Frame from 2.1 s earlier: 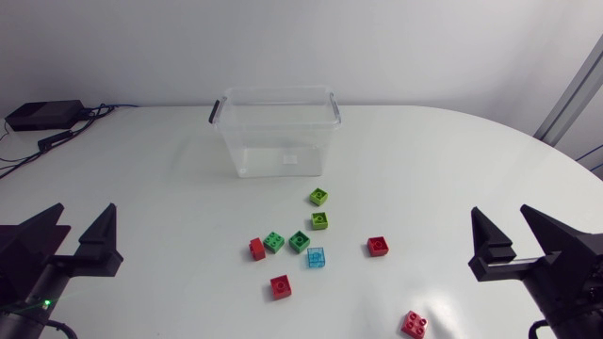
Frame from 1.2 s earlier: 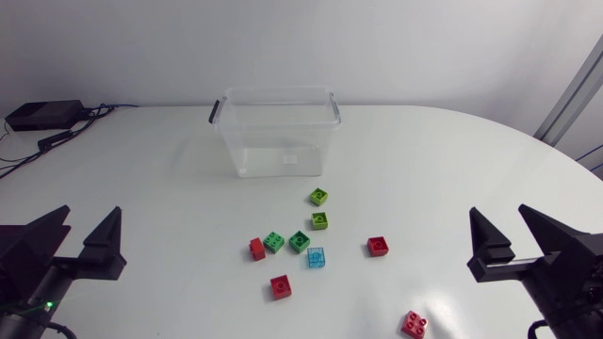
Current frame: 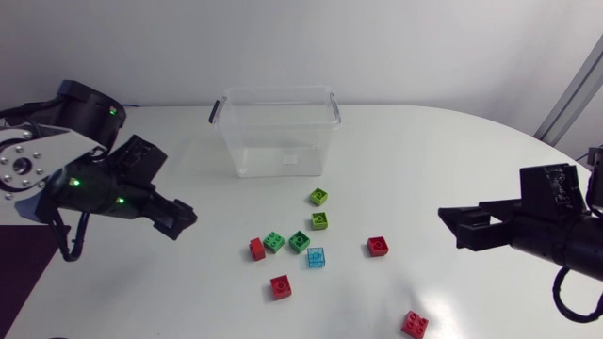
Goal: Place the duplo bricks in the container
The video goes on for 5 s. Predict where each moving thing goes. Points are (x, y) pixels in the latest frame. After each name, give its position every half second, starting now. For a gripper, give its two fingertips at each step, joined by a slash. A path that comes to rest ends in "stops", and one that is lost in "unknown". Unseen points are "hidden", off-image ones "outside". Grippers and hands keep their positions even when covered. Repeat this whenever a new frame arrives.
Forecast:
red duplo brick: (257, 249) (257, 249) (257, 249) (258, 251) (251, 221) (236, 168) (243, 106) (250, 106) (258, 132) (266, 157) (269, 167)
red duplo brick: (415, 325) (415, 325) (415, 325) (415, 325) (415, 325) (415, 325) (413, 323) (414, 309) (392, 245) (370, 182) hidden
robot's left gripper: (165, 208)/(198, 229) (218, 232)/(238, 263) (242, 237)/(257, 269) (256, 253)/(263, 274) (251, 258)/(254, 270) (238, 175)/(244, 186) (243, 114)/(253, 122) (247, 109)/(256, 116) (238, 105)/(261, 119) (259, 172)/(279, 198) (262, 242)/(273, 279)
robot's right gripper: (435, 214)/(479, 208) (416, 243)/(455, 227) (412, 271)/(440, 242) (413, 300)/(436, 267) (421, 329)/(439, 294) outside/(431, 308) outside/(423, 313) (415, 323)/(421, 308) (401, 247)/(410, 235) (373, 182)/(383, 173) (350, 150)/(360, 143)

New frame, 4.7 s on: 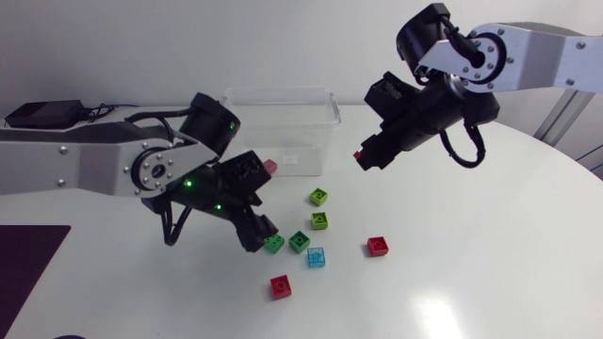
red duplo brick: (362, 156) hidden hidden hidden hidden (310, 147) stops
red duplo brick: (281, 287) (281, 287) (281, 287) (281, 287) (281, 287) (281, 287) (281, 287) (278, 271) (263, 200) (252, 134) (243, 105)
robot's left gripper: (259, 210)/(275, 241) (260, 255)/(270, 294) (261, 263)/(269, 303) (258, 270)/(265, 311) (261, 276)/(267, 317) (268, 280)/(274, 320) (276, 279)/(282, 309) (275, 283)/(278, 297) (260, 200)/(266, 212) (254, 135)/(262, 144) (237, 106)/(247, 113)
robot's right gripper: (362, 166)/(372, 158) (343, 138)/(354, 132) (326, 118)/(337, 113) (318, 117)/(328, 111) (314, 127)/(343, 112) (341, 158)/(373, 139) (362, 221)/(393, 199) (367, 239)/(397, 219) (367, 250)/(395, 233) (369, 255)/(390, 241) (374, 257)/(387, 248)

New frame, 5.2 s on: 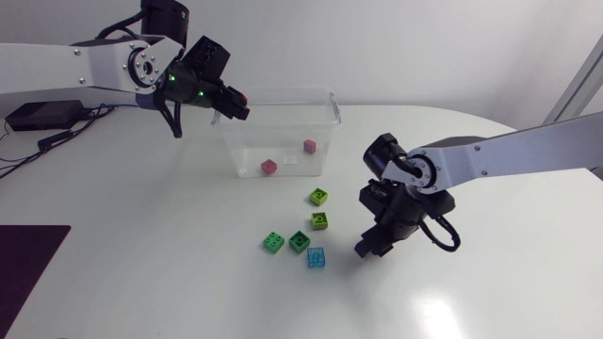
red duplo brick: (239, 100) (249, 150) (256, 151) (257, 152) (257, 152) (257, 152) (257, 152) (257, 152) (257, 152) hidden (257, 152)
red duplo brick: hidden hidden hidden (334, 115) (318, 121) (292, 143) (277, 154) stops
green duplo brick: (273, 242) (273, 242) (273, 242) (273, 242) (273, 242) (273, 242) (273, 242) (274, 242) (273, 233) (263, 197) (246, 149)
robot's left gripper: (237, 104)/(247, 110) (235, 104)/(256, 117) (222, 101)/(253, 122) (233, 179)/(257, 207) (235, 199)/(258, 229) (235, 199)/(258, 230) (252, 227)/(271, 258) (259, 231)/(278, 258) (267, 243)/(274, 254) (254, 202)/(263, 212) (236, 146)/(247, 154)
robot's right gripper: (375, 254)/(386, 246) (374, 232)/(385, 224) (352, 164)/(364, 158) (338, 133)/(350, 128) (326, 118)/(338, 113) (314, 122)/(345, 109) (333, 131)/(370, 115) (342, 196)/(376, 178) (327, 223)/(358, 200) (321, 236)/(349, 214) (308, 235)/(335, 215)

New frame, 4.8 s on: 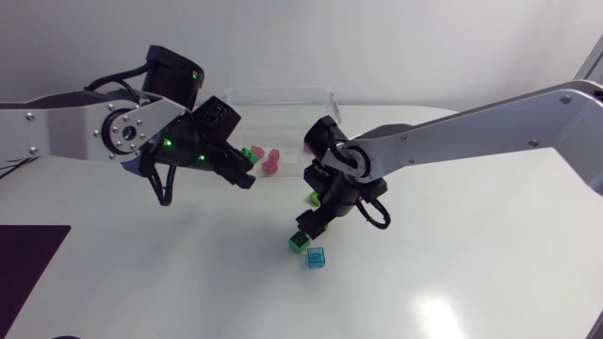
green duplo brick: (248, 157) (242, 136) (235, 97) (238, 101) (251, 151) (256, 166) (256, 166) (256, 166) (256, 166) hidden hidden
lime green duplo brick: (319, 220) (319, 220) (320, 219) hidden hidden hidden hidden hidden (309, 157) stops
robot's left gripper: (241, 164)/(251, 173) (235, 143)/(246, 151) (229, 107)/(240, 114) (233, 109)/(244, 114) (230, 103)/(254, 113) (217, 108)/(250, 125) (226, 175)/(255, 200) (233, 206)/(259, 235) (245, 217)/(269, 248) (262, 221)/(285, 250) (277, 221)/(300, 250)
robot's right gripper: (310, 233)/(338, 211) (309, 235)/(335, 216) (316, 228)/(331, 218) (323, 210)/(334, 204) (330, 175)/(342, 169) (331, 123)/(344, 119) (321, 110)/(334, 106) (309, 105)/(322, 101) (300, 111)/(329, 101) (323, 127)/(359, 114) (341, 173)/(377, 158)

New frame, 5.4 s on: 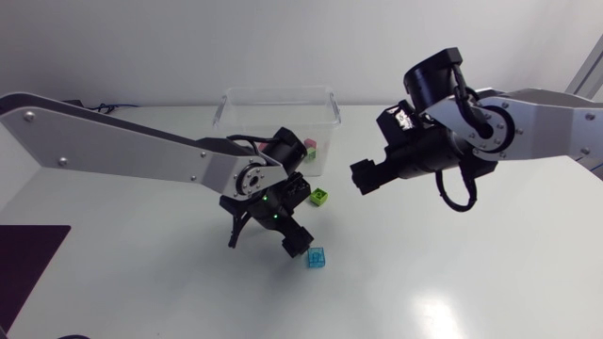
green duplo brick: hidden hidden (298, 259) hidden hidden hidden (277, 147) hidden hidden hidden hidden
robot's left gripper: (276, 223)/(299, 251) (266, 228)/(289, 255) (273, 232)/(297, 261) (277, 244)/(300, 274) (283, 251)/(300, 274) (284, 256)/(293, 267) (270, 183)/(280, 191) (262, 127)/(274, 133) (256, 111)/(268, 115) (257, 107)/(268, 110) (251, 108)/(269, 113)
robot's right gripper: (352, 182)/(388, 167) (356, 187)/(392, 172) (363, 192)/(398, 177) (366, 193)/(401, 179) (367, 192)/(402, 178) (352, 210)/(385, 193) (318, 249)/(343, 219) (316, 268)/(328, 232) (319, 276)/(325, 239) stops

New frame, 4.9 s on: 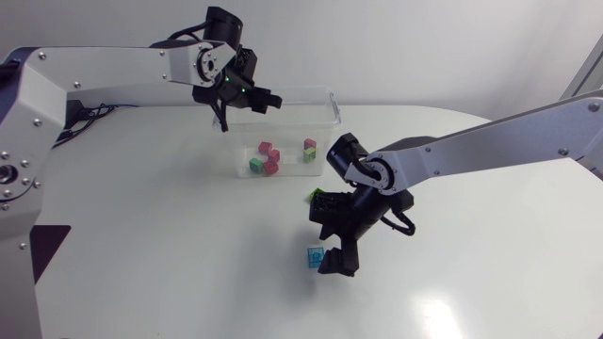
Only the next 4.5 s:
red duplo brick: (274, 155) (284, 157) stops
translucent blue duplo brick: (316, 257) (316, 257) (315, 258) (315, 239) (316, 188) (317, 137) (310, 103) (296, 118) (277, 164) (277, 164)
robot's left gripper: (255, 108)/(267, 111) (240, 104)/(271, 111) (213, 78)/(253, 87) (193, 126)/(233, 138) (199, 175)/(236, 195) (186, 199)/(221, 223) (155, 191)/(195, 212) (126, 184)/(171, 201) (117, 176)/(164, 192) (114, 174)/(162, 190)
robot's right gripper: (321, 276)/(323, 241) (320, 282)/(322, 248) (320, 278)/(321, 248) (317, 271)/(317, 258) (327, 230)/(330, 217) (316, 147)/(324, 138) (311, 109)/(320, 103) (300, 113)/(319, 102) (311, 118)/(341, 102) (313, 170)/(341, 151)

